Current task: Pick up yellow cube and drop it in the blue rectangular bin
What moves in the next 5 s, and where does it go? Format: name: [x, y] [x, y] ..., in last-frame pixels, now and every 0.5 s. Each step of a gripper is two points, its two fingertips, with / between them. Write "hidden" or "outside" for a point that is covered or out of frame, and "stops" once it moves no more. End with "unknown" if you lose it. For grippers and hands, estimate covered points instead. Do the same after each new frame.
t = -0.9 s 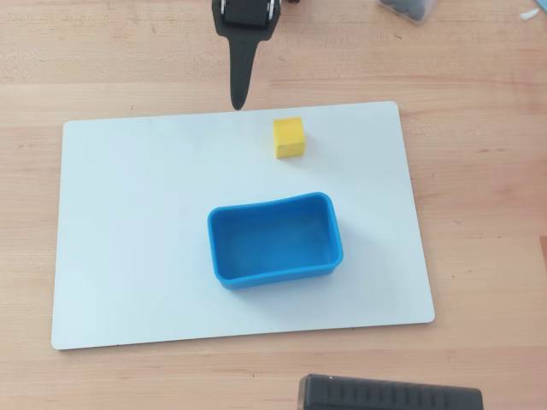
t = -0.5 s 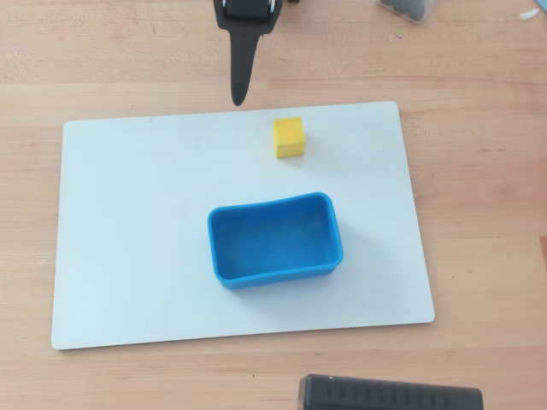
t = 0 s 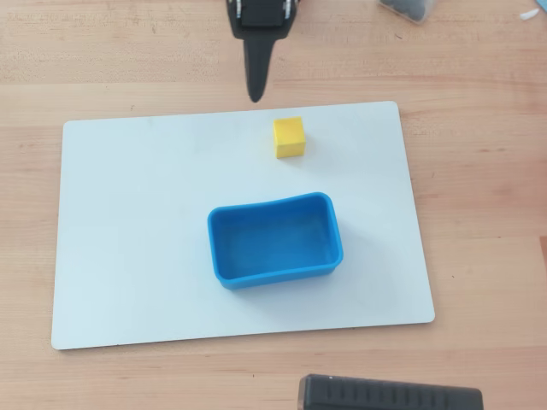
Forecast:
yellow cube: [289, 138] [289, 138] [289, 138] [289, 138] [289, 138] [286, 135] [282, 130] [286, 126] [275, 173] [262, 220] [253, 246]
gripper: [257, 107]/[257, 107] [287, 109]/[287, 109] [290, 127]/[290, 118] [289, 129]/[290, 99] [286, 131]/[288, 101] [286, 137]/[287, 121] [279, 130]/[281, 115] [284, 131]/[285, 116] [270, 182]/[272, 167] [258, 240]/[261, 224] [257, 245]/[260, 228]

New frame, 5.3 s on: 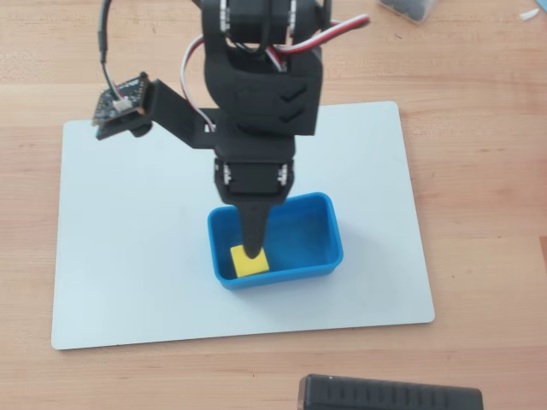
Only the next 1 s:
gripper: [255, 245]/[259, 225] [244, 227]/[246, 218] [249, 141]/[249, 141]

